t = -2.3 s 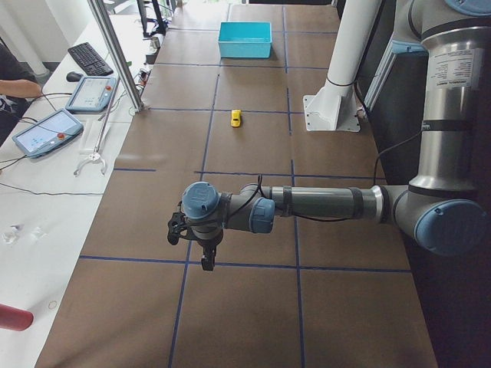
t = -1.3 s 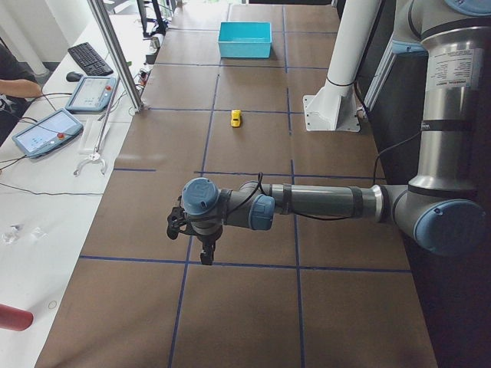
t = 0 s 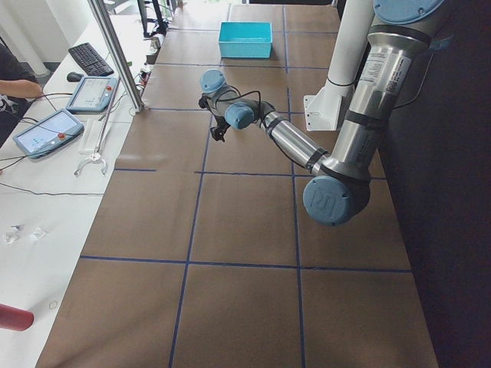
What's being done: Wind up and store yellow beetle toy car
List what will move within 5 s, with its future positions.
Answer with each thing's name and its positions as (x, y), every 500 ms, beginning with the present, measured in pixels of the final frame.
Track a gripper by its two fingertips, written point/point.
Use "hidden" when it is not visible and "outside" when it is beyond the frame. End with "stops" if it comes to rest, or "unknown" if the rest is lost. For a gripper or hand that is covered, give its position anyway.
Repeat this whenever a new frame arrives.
robot's left gripper: (223, 142)/(238, 129) (243, 118)/(260, 111) (254, 110)/(271, 105) (245, 99)/(262, 98) (232, 85)/(249, 88) (229, 90)/(246, 92) (230, 105)/(247, 106) (230, 110)/(247, 112) (229, 111)/(245, 113) (230, 114)/(244, 115) (231, 112)/(240, 113)

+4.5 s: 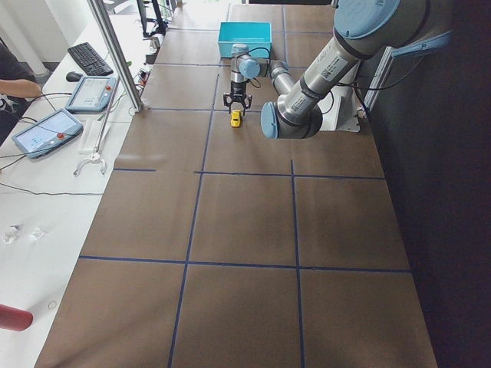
yellow beetle toy car: (236, 118) (234, 114) (234, 109) (233, 104) (234, 102) (234, 104) (235, 107) (235, 109) (235, 112) (235, 115) (236, 119)
robot's left gripper: (230, 114)/(244, 115) (231, 112)/(240, 113) (229, 101)/(238, 102) (228, 96)/(237, 97) (231, 98)/(240, 99) (231, 101)/(240, 101) (231, 102)/(240, 103) (231, 105)/(240, 105) (231, 108)/(240, 109) (231, 111)/(240, 112) (232, 115)/(241, 115)

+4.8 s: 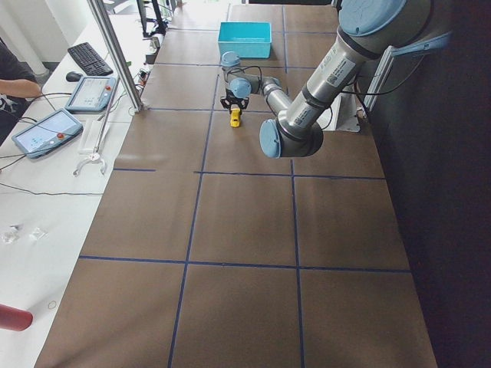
yellow beetle toy car: (236, 117) (237, 121) (238, 124) (239, 125) hidden hidden hidden (244, 63) stops
robot's left gripper: (232, 114)/(241, 114) (233, 118)/(242, 118) (234, 121)/(243, 121) (232, 121)/(246, 121) (231, 120)/(247, 121) (228, 120)/(245, 120) (218, 122)/(236, 122) (207, 137)/(225, 133) (192, 169)/(210, 159) (181, 215)/(198, 198) (182, 251)/(195, 227)

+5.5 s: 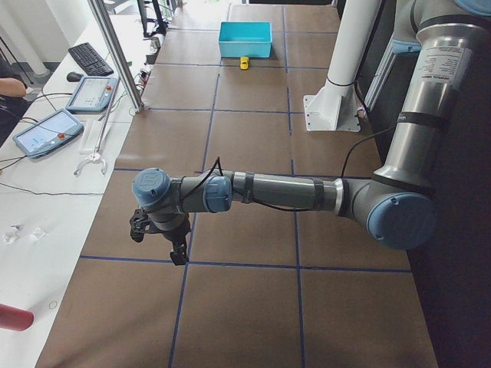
yellow beetle toy car: (244, 63) (244, 63) (244, 63) (244, 63) (244, 63) (244, 63) (244, 63) (244, 63) (240, 58) (236, 50) (237, 39)
robot's left gripper: (187, 262)/(189, 235) (196, 274)/(198, 246) stops
robot's right gripper: outside (231, 8)/(225, 3) (238, 24)/(226, 19) (247, 36)/(232, 35) (249, 52)/(234, 51) (251, 57)/(236, 57) (251, 60)/(237, 60) (249, 61)/(237, 61) (245, 60)/(238, 60) (239, 47)/(232, 46) (243, 31)/(236, 31)

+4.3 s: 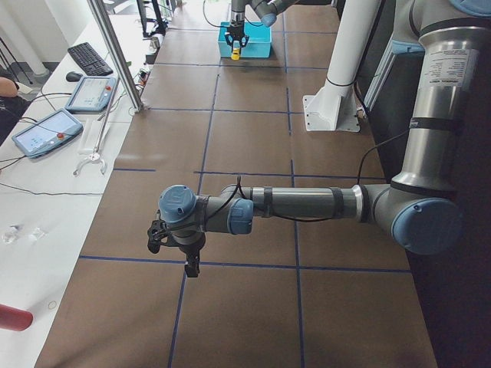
yellow beetle toy car: (236, 54) (237, 42) (238, 31) (239, 25) (239, 26) hidden hidden hidden hidden hidden hidden
robot's right gripper: (239, 53)/(232, 52) (242, 35)/(234, 35) (243, 26)/(236, 26) (241, 23)/(234, 23) (242, 32)/(235, 32) (246, 41)/(240, 41) (249, 42)/(243, 42) (252, 42)/(240, 43) (251, 38)/(237, 38) (247, 21)/(233, 20) (239, 9)/(231, 4)

